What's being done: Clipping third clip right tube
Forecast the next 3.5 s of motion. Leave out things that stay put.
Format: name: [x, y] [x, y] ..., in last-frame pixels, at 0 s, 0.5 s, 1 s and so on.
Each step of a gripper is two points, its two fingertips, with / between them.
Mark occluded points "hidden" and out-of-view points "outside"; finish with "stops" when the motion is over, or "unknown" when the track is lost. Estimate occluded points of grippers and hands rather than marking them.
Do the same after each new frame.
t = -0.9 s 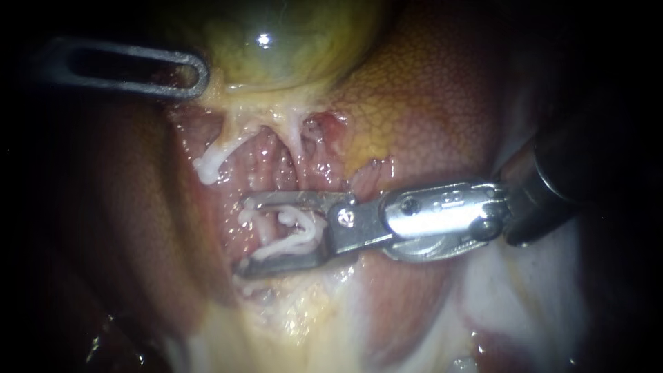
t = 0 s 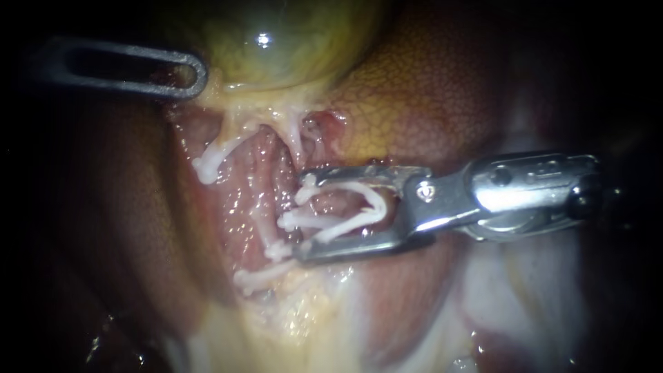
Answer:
white surgical clip: [341, 210] [333, 195] [324, 180] [309, 165] [296, 149] [299, 144] [302, 141] [304, 141]
right gripper: [300, 174]/[294, 253] [295, 164]/[288, 233] [289, 153]/[281, 212] [274, 139]/[267, 196] [258, 124]/[252, 182] [257, 127]/[253, 170] [256, 133]/[253, 160] [256, 138]/[253, 156]

